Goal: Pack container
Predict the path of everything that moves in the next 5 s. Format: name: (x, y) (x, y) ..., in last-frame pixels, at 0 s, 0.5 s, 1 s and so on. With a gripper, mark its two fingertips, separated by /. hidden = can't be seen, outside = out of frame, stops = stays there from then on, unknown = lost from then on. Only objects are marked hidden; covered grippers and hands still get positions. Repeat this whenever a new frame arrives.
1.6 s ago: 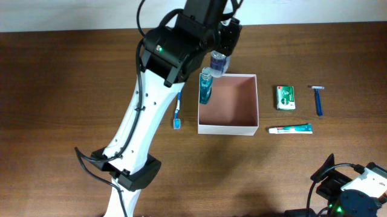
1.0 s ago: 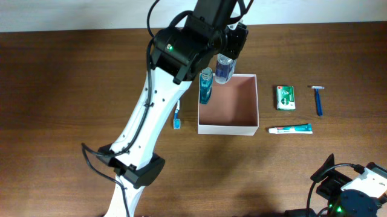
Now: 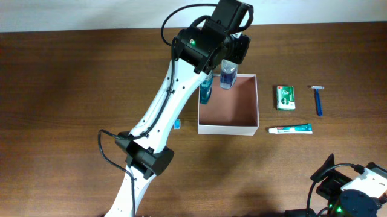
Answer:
clear pump bottle with purple liquid: (229, 69) (227, 74) (225, 78) (224, 80) (224, 82) (224, 82) (224, 82) (223, 84) (222, 88) (223, 87) (222, 91)
robot's left gripper: (232, 42)/(241, 45) (229, 53)/(238, 56) (228, 55)/(237, 58) (226, 58)/(235, 61) (226, 62)/(235, 66) (225, 63)/(234, 67) (225, 63)/(234, 67) (225, 66)/(234, 69) (225, 69)/(233, 73) (224, 70)/(233, 73) (221, 69)/(236, 74)

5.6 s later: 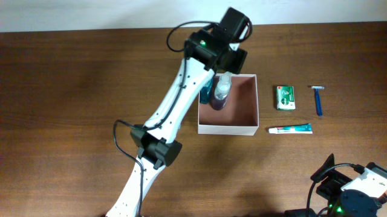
robot's left gripper: (221, 55)/(239, 61) (172, 15)/(205, 20) (67, 24)/(105, 12) (49, 36)/(85, 20) (65, 54)/(98, 42) (68, 52)/(101, 41) (69, 53)/(101, 41) (69, 52)/(102, 40) (69, 50)/(101, 38) stops
robot's right gripper: (332, 156)/(368, 176) (332, 156)/(368, 176) (332, 156)/(368, 176) (331, 156)/(369, 176) (332, 152)/(370, 172) (316, 120)/(359, 126) (292, 104)/(331, 99) (309, 109)/(339, 118) (298, 102)/(326, 108) (283, 88)/(311, 87) (279, 93)/(307, 92)

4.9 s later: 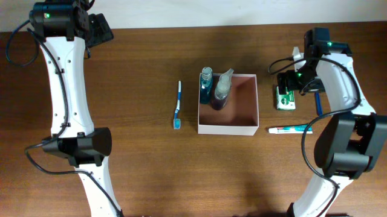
green and white soap box: (285, 98) (285, 98) (285, 98) (285, 98) (285, 98) (285, 98) (285, 98) (285, 98) (285, 98) (287, 96) (288, 76)
robot's left gripper: (69, 48)/(101, 35) (69, 49)/(101, 37) (67, 51)/(100, 39) (65, 52)/(98, 40) (65, 52)/(98, 40) stops
robot's right gripper: (280, 92)/(308, 91) (275, 96)/(302, 95) (273, 98)/(298, 97) (273, 98)/(298, 97) (272, 100)/(297, 99) (272, 99)/(297, 99) (272, 100)/(296, 100) (275, 100)/(292, 100) (277, 100)/(291, 100) (279, 99)/(291, 99) (283, 75)/(296, 77)

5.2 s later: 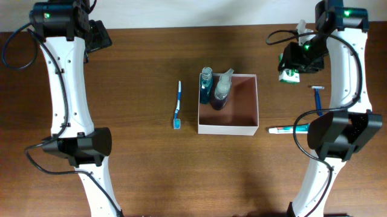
green and white soap box: (288, 69) (256, 91) (238, 110) stops
robot's left gripper: (65, 55)/(98, 43) (65, 55)/(98, 43) (65, 56)/(98, 44) (65, 56)/(98, 44) (65, 55)/(98, 43) (65, 54)/(98, 43) (65, 53)/(98, 41) (63, 52)/(97, 40) (63, 50)/(96, 38) (63, 47)/(96, 35) (63, 43)/(95, 31)
robot's right gripper: (279, 69)/(292, 71) (253, 74)/(268, 76) (248, 72)/(264, 73) (301, 67)/(327, 80) (301, 65)/(325, 80) (315, 70)/(342, 84) (318, 67)/(347, 69) (313, 79)/(340, 79) (312, 84)/(339, 85) (304, 101)/(329, 102) (303, 101)/(328, 104)

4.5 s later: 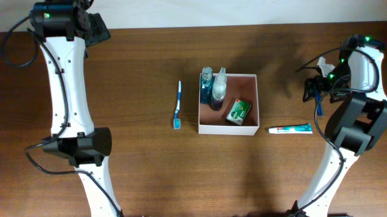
robot's right gripper: (304, 101)/(329, 102) (304, 100)/(329, 104) (287, 68)/(303, 88) (304, 62)/(324, 86) (289, 100)/(307, 123) (287, 111)/(301, 134) (289, 110)/(303, 135) (288, 106)/(299, 131) (286, 113)/(293, 138) (285, 117)/(291, 139) (285, 125)/(289, 140)

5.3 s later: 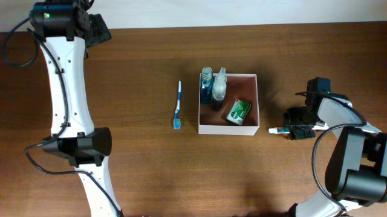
teal and white toothpaste tube: (291, 129) (291, 129) (291, 130) (291, 130) (292, 121) (287, 89) (261, 78) (249, 92) (242, 101) stops
robot's right gripper: (286, 126)/(289, 137) (286, 127)/(288, 135) (286, 128)/(288, 134) (287, 129)/(288, 132) (288, 123)/(289, 126) (285, 87)/(287, 90) (253, 83)/(257, 85) (249, 89)/(256, 90) (257, 84)/(282, 88) (307, 83)/(338, 90) (310, 97)/(338, 98)

